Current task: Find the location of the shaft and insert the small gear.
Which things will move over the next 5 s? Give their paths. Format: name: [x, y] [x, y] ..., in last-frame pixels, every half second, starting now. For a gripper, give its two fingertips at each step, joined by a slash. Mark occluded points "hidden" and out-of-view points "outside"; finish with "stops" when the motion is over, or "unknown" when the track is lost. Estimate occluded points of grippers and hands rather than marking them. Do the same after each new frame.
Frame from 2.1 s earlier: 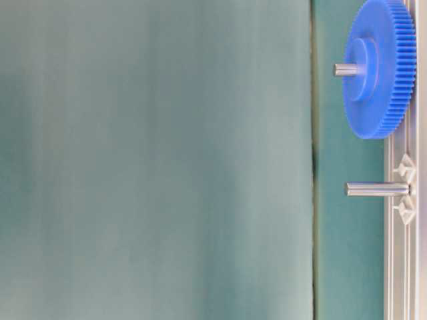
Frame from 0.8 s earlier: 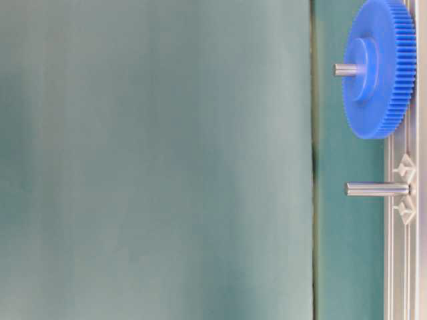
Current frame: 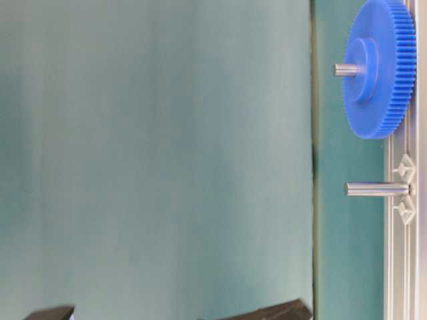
black robot gripper: [311, 315]/[304, 305] [356, 288]/[349, 277] [393, 267]/[387, 256] [414, 255]/[410, 245] [426, 247]/[424, 237] outside outside outside outside outside outside

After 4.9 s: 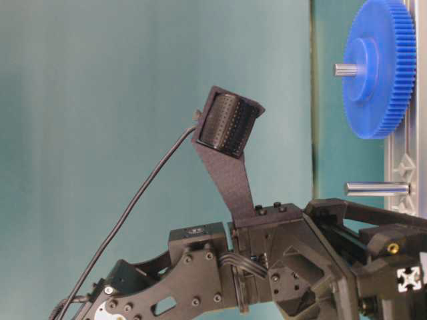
small blue gear: hidden hidden hidden hidden hidden hidden hidden hidden hidden [390, 243] [312, 242]
black robot gripper: outside outside outside outside outside outside outside outside outside [389, 255]/[372, 233] [306, 251]/[299, 233]

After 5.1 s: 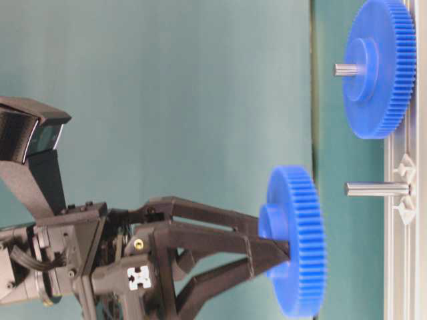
small blue gear: [296, 241] [287, 231] [297, 206] [308, 190] [339, 190] [345, 189] stops
black robot gripper: [289, 251]/[284, 233] [281, 241]/[275, 222] [293, 214]/[288, 199] [305, 195]/[301, 185] [336, 194]/[331, 185] [342, 193]/[336, 184] [342, 194]/[336, 184] [341, 194]/[336, 185] [341, 194]/[336, 186] [339, 194]/[335, 188] [331, 198]/[329, 191]

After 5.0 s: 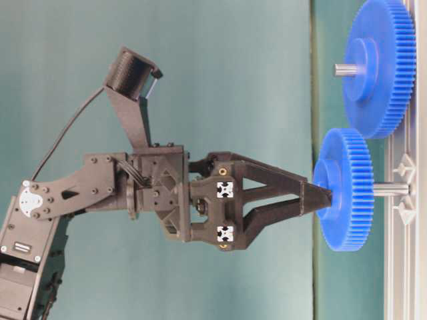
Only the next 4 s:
small blue gear: [345, 190] [376, 190] stops
black robot gripper: [332, 198]/[330, 191] [317, 184]/[315, 180] [312, 186]/[311, 181] [290, 190]/[289, 186] [277, 201]/[277, 196] [261, 202]/[261, 196] stops

